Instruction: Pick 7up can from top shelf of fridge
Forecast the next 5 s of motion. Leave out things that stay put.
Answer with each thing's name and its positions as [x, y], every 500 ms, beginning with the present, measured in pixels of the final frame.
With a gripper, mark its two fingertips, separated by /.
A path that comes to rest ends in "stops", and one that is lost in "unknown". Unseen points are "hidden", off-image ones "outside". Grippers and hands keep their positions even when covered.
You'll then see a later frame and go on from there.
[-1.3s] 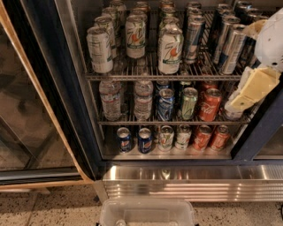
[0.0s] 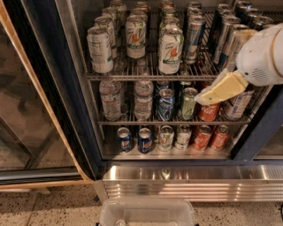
robot gripper with yellow fingers: [197, 99]/[239, 32] [190, 89]/[237, 27] [183, 79]/[234, 22] [176, 72]/[230, 18] [170, 69]/[228, 22] [161, 66]/[219, 25] [153, 65]/[209, 23] [148, 66]/[207, 26] [139, 68]/[201, 30] [131, 68]/[195, 31] [126, 68]/[191, 36]

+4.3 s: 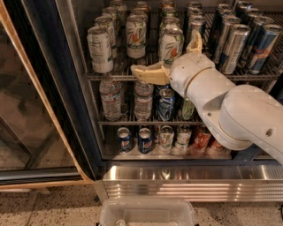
robot gripper with yellow fingers: [132, 68]/[195, 31] [129, 68]/[193, 33] [122, 68]/[188, 40] [121, 65]/[190, 41] [123, 62]/[193, 43] [125, 61]/[195, 45] [126, 60]/[195, 46] [127, 58]/[195, 45] [130, 55]/[197, 45] [133, 53]/[200, 44] [135, 52]/[201, 43]

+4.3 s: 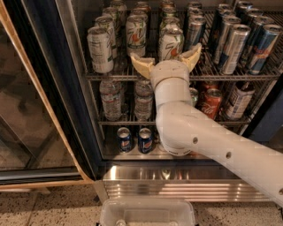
robot gripper with yellow fingers: [132, 54]/[199, 44] [134, 52]/[201, 44] [136, 51]/[202, 43] [137, 50]/[203, 43] [136, 49]/[201, 42] [145, 45]/[195, 41] [152, 43]/[198, 42] [151, 43]/[196, 41] [152, 42]/[193, 40] [155, 41]/[189, 39] [158, 39]/[185, 38]

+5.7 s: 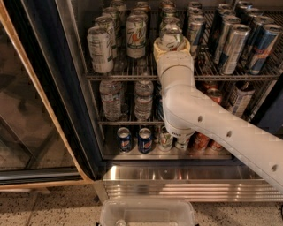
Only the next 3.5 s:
white 7up can: [171, 49] [173, 49] [175, 49] [176, 47] [175, 43] [175, 39] [176, 40] [183, 42]
robot gripper with yellow fingers: [158, 39]/[185, 38] [160, 40]/[188, 39] [161, 41]/[190, 40] [162, 40]/[192, 40] [160, 36]/[192, 35] [159, 34]/[192, 33] [160, 34]/[193, 34] [166, 37]/[201, 37]

